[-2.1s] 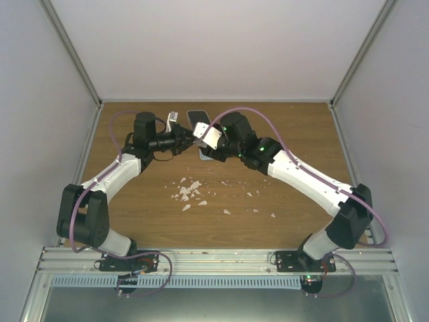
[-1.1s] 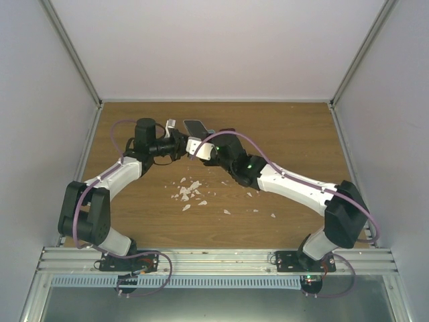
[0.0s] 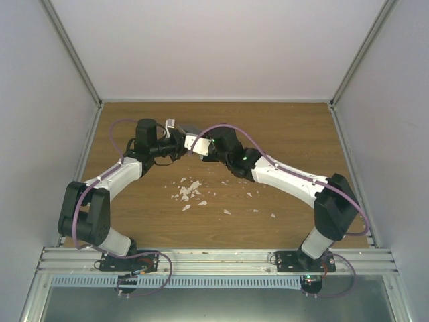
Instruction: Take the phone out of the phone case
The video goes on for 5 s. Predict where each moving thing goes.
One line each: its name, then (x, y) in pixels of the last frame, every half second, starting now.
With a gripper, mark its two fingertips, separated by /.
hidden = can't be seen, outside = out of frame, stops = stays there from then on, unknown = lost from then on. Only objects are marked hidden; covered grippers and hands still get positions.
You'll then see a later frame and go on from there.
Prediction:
black-screened phone: (198, 137) (196, 138) (196, 137) (194, 135) (204, 123) (216, 118) (227, 113) stops
clear phone case with white ring: (197, 138) (196, 139) (195, 140) (194, 138) (185, 145) (195, 157) (205, 169) (207, 182) (210, 183) stops
robot's left gripper: (198, 142)/(198, 141) (198, 143)/(198, 142) (198, 145)/(198, 144) (196, 144)/(197, 143) (182, 152)/(183, 151) (192, 172)/(193, 171) (202, 180)/(203, 179) (204, 192)/(205, 191) (207, 192)/(208, 191) (206, 193)/(210, 189) (196, 190)/(209, 179)
robot's right gripper: (201, 138)/(201, 136) (202, 139)/(203, 137) (203, 142)/(203, 140) (202, 139)/(203, 137) (214, 123)/(215, 121) (233, 118)/(234, 116) stops

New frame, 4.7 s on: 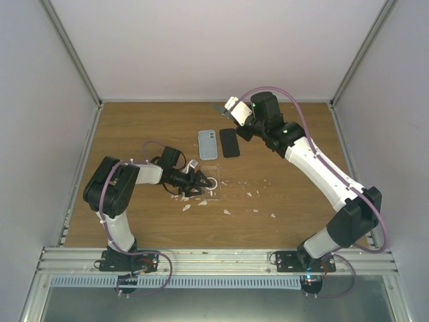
black-screened phone: (227, 112) (227, 111) (228, 101) (227, 77) (209, 93) (204, 101) (203, 105) (203, 108) (198, 109) (196, 112) (198, 118)
robot's left gripper: (203, 192)/(211, 185) (190, 189)/(204, 177) (182, 138)/(194, 130) (179, 87)/(188, 84) (184, 94)/(187, 86) (186, 102)/(187, 96) (187, 99)/(187, 96) (187, 99)/(187, 97) (181, 98)/(181, 97) (181, 103)/(181, 102) (183, 106)/(184, 105)
robot's right gripper: (235, 117)/(236, 115) (235, 115)/(236, 113) (237, 106)/(238, 104) (236, 87)/(237, 85) (214, 111)/(215, 110) (211, 118)/(211, 117) (210, 121)/(210, 120) (208, 124)/(208, 122) (209, 141)/(211, 123) (212, 150)/(216, 121) (228, 142)/(240, 113)

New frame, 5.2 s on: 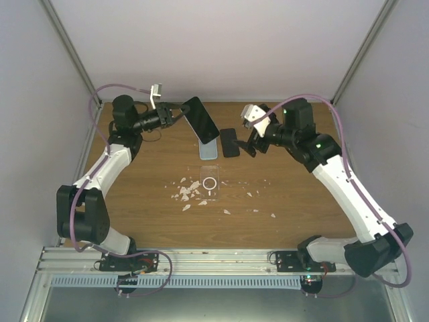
black-screened phone: (200, 120) (217, 135) (224, 140) (227, 140) (228, 143) (230, 154) (233, 168) (236, 174) (236, 177) (236, 180) (237, 182)
robot's left gripper: (189, 109)/(189, 108) (208, 121)/(208, 121) (216, 126)/(216, 127) (219, 127)/(220, 127) (220, 128)/(220, 128) (216, 125)/(220, 130) (202, 117)/(208, 121) (197, 119)/(203, 121) (197, 119)/(203, 120) (197, 120)/(203, 120) (194, 118)/(201, 119)
robot's right gripper: (233, 141)/(246, 114) (237, 139)/(244, 123) (237, 139)/(239, 133) (235, 136)/(236, 134) (233, 140)/(233, 140) (236, 153)/(237, 153) (238, 166)/(238, 165) (241, 171)/(241, 172) (240, 176)/(241, 176) (239, 176)/(242, 179) (238, 173)/(249, 180)

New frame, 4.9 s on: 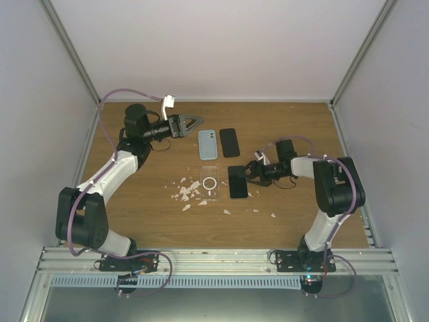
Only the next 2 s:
robot's left gripper: (195, 119)/(202, 119) (186, 117)/(195, 118) (174, 107)/(187, 107) (144, 89)/(163, 90) (125, 107)/(146, 106)
robot's right gripper: (238, 174)/(248, 181) (240, 171)/(251, 175) (241, 141)/(254, 139) (272, 106)/(288, 102) (295, 120)/(311, 121)

